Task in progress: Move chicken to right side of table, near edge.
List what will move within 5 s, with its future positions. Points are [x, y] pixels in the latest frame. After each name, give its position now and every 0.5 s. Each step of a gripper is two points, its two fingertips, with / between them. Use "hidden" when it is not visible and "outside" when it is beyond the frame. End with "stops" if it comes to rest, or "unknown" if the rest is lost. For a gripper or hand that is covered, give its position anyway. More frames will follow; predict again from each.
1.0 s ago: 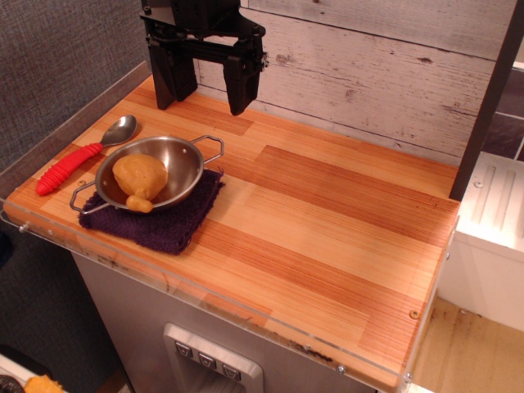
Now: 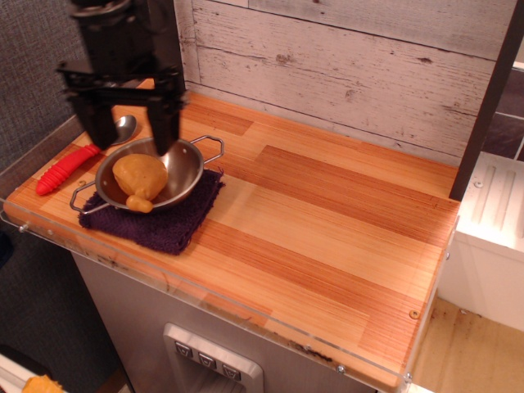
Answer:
orange toy chicken drumstick: [140, 179] [140, 179] [142, 179] [145, 168] [149, 152] [202, 137] [295, 138] [322, 159] [336, 178] [368, 195] [359, 191]
black robot gripper: [105, 146]/[164, 153] [107, 161]/[165, 169] [115, 179]/[172, 189] [119, 181]/[166, 191] [125, 172]/[158, 183] [174, 161]/[208, 172] [264, 160]/[296, 174] [294, 187]/[324, 202] [309, 204]/[337, 214] [284, 188]/[334, 206] [196, 124]/[255, 140]

